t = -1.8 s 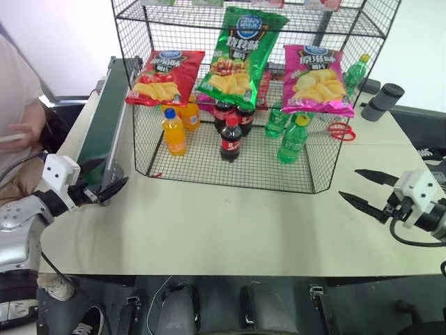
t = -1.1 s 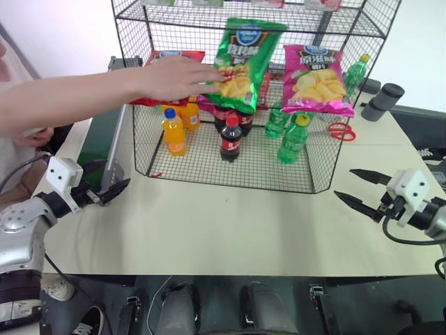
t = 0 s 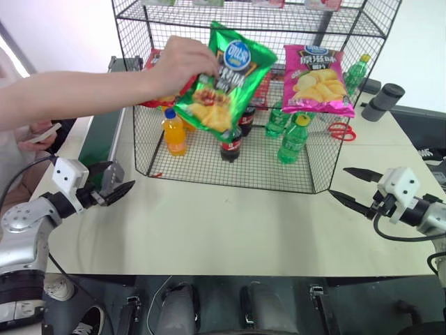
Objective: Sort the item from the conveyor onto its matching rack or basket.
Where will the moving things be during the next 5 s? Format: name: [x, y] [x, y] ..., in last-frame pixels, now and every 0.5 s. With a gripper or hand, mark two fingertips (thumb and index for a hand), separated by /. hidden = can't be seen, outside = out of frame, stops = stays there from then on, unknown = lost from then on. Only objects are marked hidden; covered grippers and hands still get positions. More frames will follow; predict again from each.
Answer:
green chip bag: [224, 82] [99, 64] [68, 35] [101, 48] [111, 58] [115, 63] [116, 74] [111, 83] [107, 92] [102, 102] [99, 113]
left gripper: [114, 162]/[136, 181] [120, 165]/[140, 186] [120, 166]/[140, 187] [117, 166]/[138, 186] [115, 168]/[137, 188] [115, 170]/[136, 191] [112, 173]/[134, 194] [103, 178]/[126, 200] [94, 184]/[118, 207] [49, 194]/[76, 220] [53, 191]/[77, 216]
right gripper: [343, 169]/[328, 190] [333, 173]/[319, 192] [324, 170]/[311, 189] [321, 167]/[308, 186] [316, 167]/[304, 186] [311, 167]/[299, 186] [305, 164]/[293, 184] [290, 161]/[280, 181] [275, 158]/[266, 179] [231, 175]/[225, 204] [226, 175]/[220, 206]
human hand on the right: [210, 69]/[220, 73] outside [75, 6]/[82, 14] [85, 32]/[91, 42] [98, 54]/[104, 62] [112, 65]/[118, 72] [123, 73]/[131, 84] outside outside outside outside
human hand on the left: [32, 130]/[19, 144] [29, 132]/[11, 148] [21, 131]/[8, 152] [18, 129]/[7, 155] [15, 131]/[4, 157] [14, 137]/[2, 160] [14, 140]/[2, 161] [9, 140]/[2, 157] [3, 140]/[1, 153] outside outside

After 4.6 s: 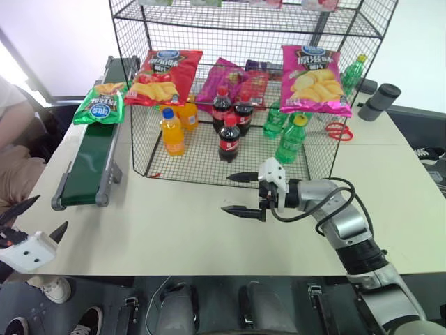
green chip bag: [102, 104] [98, 115] [95, 127] [92, 140] [88, 154] [84, 169] [102, 178] [120, 187] [148, 195] [169, 185] [191, 176]
left gripper: [40, 195]/[68, 221] [56, 190]/[79, 214] [55, 189]/[78, 214] [58, 188]/[79, 214] [61, 185]/[83, 209] [67, 181]/[88, 206] [84, 185]/[100, 201] [101, 188]/[112, 195] [130, 190]/[139, 195] [149, 178]/[159, 184] [168, 166]/[179, 173]
right gripper: [226, 178]/[220, 208] [226, 174]/[220, 205] [225, 174]/[220, 206] [223, 179]/[217, 211] [218, 184]/[214, 218] [217, 176]/[212, 208] [223, 174]/[217, 206] [228, 173]/[223, 203] [242, 172]/[238, 199] [243, 170]/[242, 194] [244, 169]/[246, 189]
human hand on the left: outside outside outside [2, 138]/[1, 154] [2, 140]/[1, 159] [6, 140]/[1, 161] [8, 133]/[1, 155] [11, 126]/[1, 149] [17, 121]/[1, 145] stops

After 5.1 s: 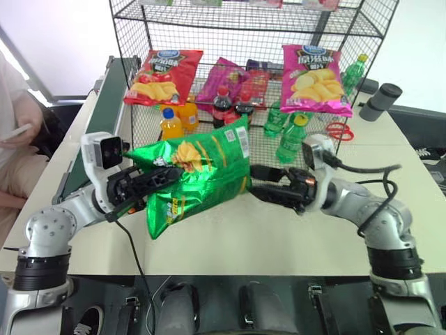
green chip bag: [195, 174] [195, 172] [198, 171] [201, 169] [205, 168] [210, 167] [213, 147] [216, 106] [237, 89] [241, 78] [244, 70]
left gripper: [171, 163]/[183, 170] [171, 158]/[183, 164] [172, 157]/[183, 163] [172, 161]/[182, 166] [172, 164]/[182, 170] [174, 165]/[184, 170] [166, 163]/[176, 171] [162, 156]/[167, 166] [163, 148]/[171, 162] [162, 141]/[179, 158] [161, 135]/[185, 155]
right gripper: [244, 168]/[247, 188] [252, 166]/[257, 183] [251, 171]/[253, 188] [250, 173]/[249, 183] [250, 175]/[245, 178] [247, 176]/[241, 178] [248, 156]/[241, 156] [248, 114]/[242, 110] [256, 96]/[252, 92] [256, 85]/[253, 80] [256, 79]/[253, 73]

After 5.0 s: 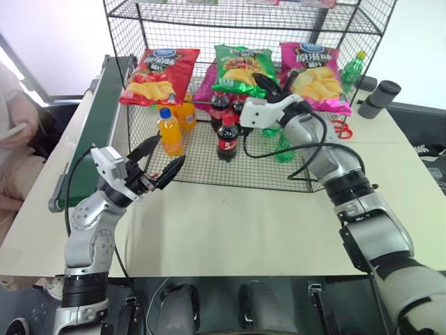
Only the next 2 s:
green chip bag: [244, 70] [235, 80] [231, 84] [233, 76] [230, 75]
left gripper: [161, 135]/[185, 155] [165, 138]/[190, 158] [169, 140]/[193, 159] [173, 145]/[196, 163] [173, 146]/[196, 164]
right gripper: [256, 79]/[253, 73] [249, 92]/[249, 68] [242, 112]/[254, 70] [234, 102]/[261, 71] [232, 102]/[259, 74]

